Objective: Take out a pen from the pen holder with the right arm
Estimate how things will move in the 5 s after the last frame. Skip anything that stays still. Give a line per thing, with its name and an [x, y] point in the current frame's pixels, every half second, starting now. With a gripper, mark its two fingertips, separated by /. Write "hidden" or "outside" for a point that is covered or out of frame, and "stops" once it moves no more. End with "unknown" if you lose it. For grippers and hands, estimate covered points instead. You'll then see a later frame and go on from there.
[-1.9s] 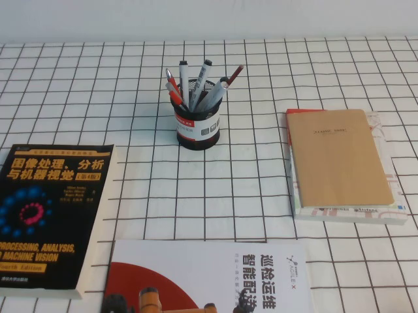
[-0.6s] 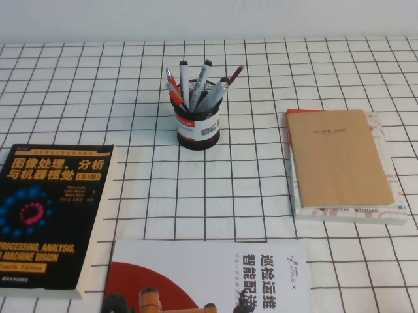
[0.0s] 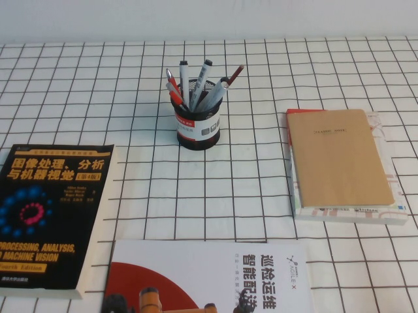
dark red pencil: [214, 100] [214, 100] [214, 100] [214, 100] [214, 100] [214, 100] [214, 100] [214, 100] [215, 100] [215, 99] [214, 91]
black robot gripper: outside outside outside outside outside [233, 77]/[265, 72] [234, 65]/[263, 66] [234, 56]/[259, 61] [234, 57]/[252, 61] [234, 58]/[246, 60] [235, 46]/[242, 47]

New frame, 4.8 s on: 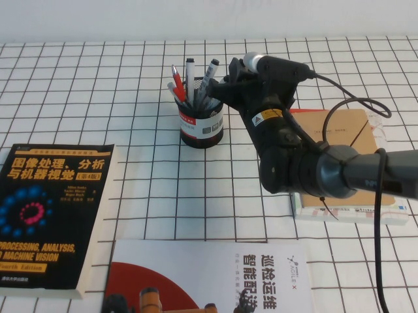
dark red pencil: [216, 99] [212, 80] [219, 90] [229, 109] [259, 171] [248, 182] [245, 185] [237, 186] [224, 188] [214, 189] [214, 189]
black robot gripper: [234, 59]/[242, 60] [235, 26]/[243, 27] [235, 34]/[242, 33] [234, 52]/[242, 48] [250, 112]/[257, 106] [240, 134]/[247, 129] [237, 142]/[246, 138] [239, 140]/[252, 134] [242, 135]/[262, 125] [262, 135]/[288, 123] [349, 155]/[375, 149]

